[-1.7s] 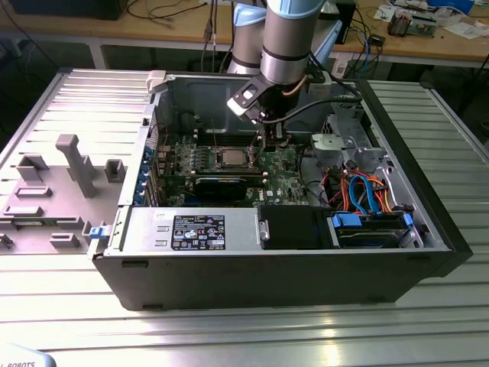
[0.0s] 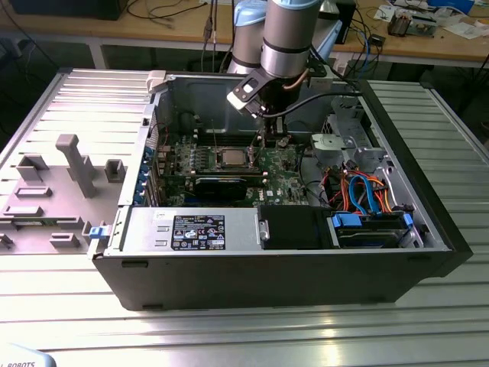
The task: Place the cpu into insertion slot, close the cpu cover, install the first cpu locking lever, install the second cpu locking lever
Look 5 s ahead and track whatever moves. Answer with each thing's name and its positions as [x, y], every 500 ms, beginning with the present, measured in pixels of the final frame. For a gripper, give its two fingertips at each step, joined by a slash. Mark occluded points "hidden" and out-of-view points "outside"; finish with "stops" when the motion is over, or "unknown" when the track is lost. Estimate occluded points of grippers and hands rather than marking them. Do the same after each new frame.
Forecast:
metal CPU socket cover: [256, 145] [254, 145] [252, 144] [250, 145] [248, 145] [247, 145] [244, 147] [240, 150] [236, 155] stops
gripper: [269, 146]/[269, 146] [266, 146]/[266, 146] [260, 146]/[260, 146] [256, 146]/[256, 146] [253, 146]/[253, 146] [251, 147]/[250, 146] [246, 148]/[246, 148] [234, 151]/[234, 151] [227, 153]/[227, 152] [225, 155]/[225, 155] [232, 155]/[232, 155]

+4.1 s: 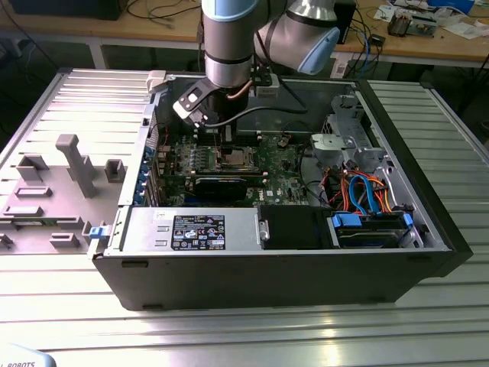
gripper: [226, 153]/[226, 153] [229, 155]/[229, 155] [232, 155]/[232, 155] [234, 155]/[234, 155] [235, 155]/[235, 155] stops

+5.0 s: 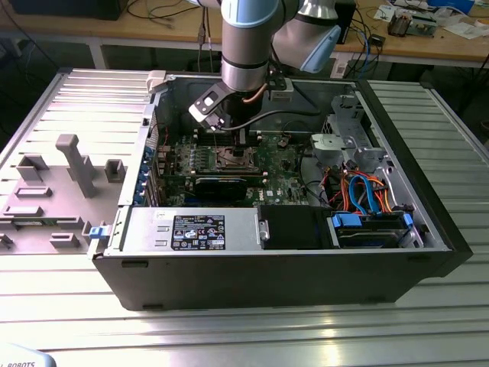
gripper: [238, 155]/[238, 155] [238, 155]/[238, 155] [238, 155]/[238, 155] [239, 151]/[239, 151] [239, 149]/[239, 149] [239, 147]/[239, 147] [239, 144]/[239, 144] [240, 141]/[240, 140] [240, 137]/[240, 136] [240, 132]/[240, 131] [241, 127]/[241, 127]

